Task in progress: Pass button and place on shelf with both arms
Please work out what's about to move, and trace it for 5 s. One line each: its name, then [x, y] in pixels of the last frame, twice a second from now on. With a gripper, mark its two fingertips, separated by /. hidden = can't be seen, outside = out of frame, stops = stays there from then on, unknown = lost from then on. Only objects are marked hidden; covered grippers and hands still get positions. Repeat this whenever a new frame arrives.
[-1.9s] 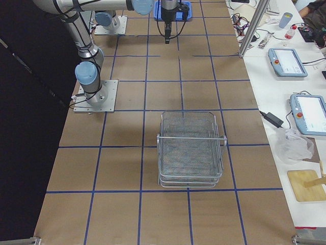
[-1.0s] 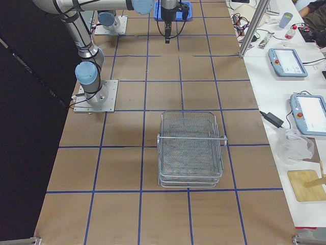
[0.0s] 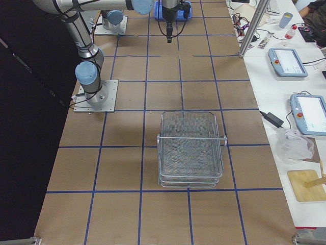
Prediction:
robot's left gripper: [171, 6]/[172, 12] [169, 11]/[170, 16] [169, 13]/[169, 15] [174, 9]/[172, 11] [185, 11]/[181, 12] [193, 21]/[188, 22] [196, 23]/[191, 25] [194, 28]/[188, 29] [192, 29]/[186, 31] stops
robot's right gripper: [170, 33]/[169, 43] [171, 32]/[170, 42] [171, 32]/[170, 42] [171, 32]/[170, 42] [171, 32]/[170, 42] [174, 37]/[172, 48] [178, 41]/[173, 53] [186, 32]/[176, 44] [197, 31]/[183, 38] [198, 29]/[183, 34] [201, 26]/[186, 32]

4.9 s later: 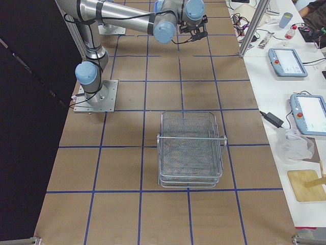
robot's left gripper: [192, 30]/[186, 32] [191, 29]/[185, 31] [191, 29]/[185, 31] [191, 29]/[185, 31] [191, 29]/[185, 31] [191, 29]/[185, 31] [192, 28]/[186, 30] [195, 24]/[182, 28] [194, 22]/[180, 25] [190, 12]/[180, 15] [181, 1]/[172, 4]
robot's right gripper: [200, 26]/[186, 32] [200, 26]/[185, 31] [197, 27]/[183, 31] [196, 27]/[181, 31] [196, 28]/[182, 31] [193, 28]/[184, 30] [192, 28]/[185, 29] [192, 28]/[186, 30] [194, 39]/[188, 42] [191, 66]/[187, 71] [189, 89]/[187, 94]

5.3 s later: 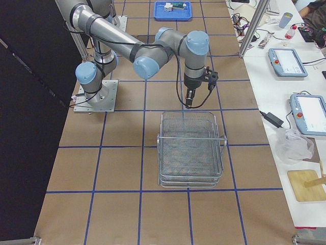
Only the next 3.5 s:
red push button: [188, 102] [189, 109] [190, 116] stops
robot's right gripper: [191, 99]/[189, 105] [192, 111]/[191, 117] [191, 113]/[190, 120] [190, 108]/[187, 122] [180, 78]/[178, 92] [172, 49]/[172, 60] [165, 39]/[165, 50] [160, 36]/[161, 46]

